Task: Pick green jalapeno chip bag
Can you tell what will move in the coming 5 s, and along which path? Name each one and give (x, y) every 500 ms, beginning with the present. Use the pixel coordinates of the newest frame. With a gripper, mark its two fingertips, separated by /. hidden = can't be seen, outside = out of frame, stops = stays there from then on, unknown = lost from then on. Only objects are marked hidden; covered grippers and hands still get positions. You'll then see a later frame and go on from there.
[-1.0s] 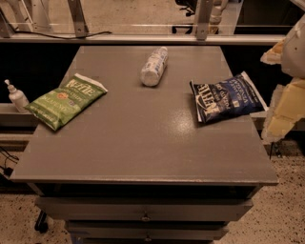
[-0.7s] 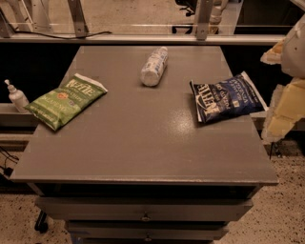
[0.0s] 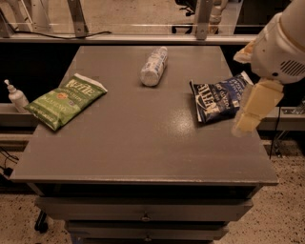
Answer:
green jalapeno chip bag: (66, 102) (66, 102) (66, 102) (66, 102) (66, 102) (66, 102) (66, 102) (65, 102) (64, 102) (55, 99) (53, 94)
robot gripper: (239, 133)/(235, 58) (192, 128)/(196, 58) (151, 122)/(159, 56) (136, 120)/(147, 57) (122, 119)/(135, 58) (105, 119)/(121, 61) (86, 123)/(103, 71) (71, 126)/(89, 79) (59, 125)/(77, 79) (56, 113)/(66, 87) (58, 102)/(63, 91)

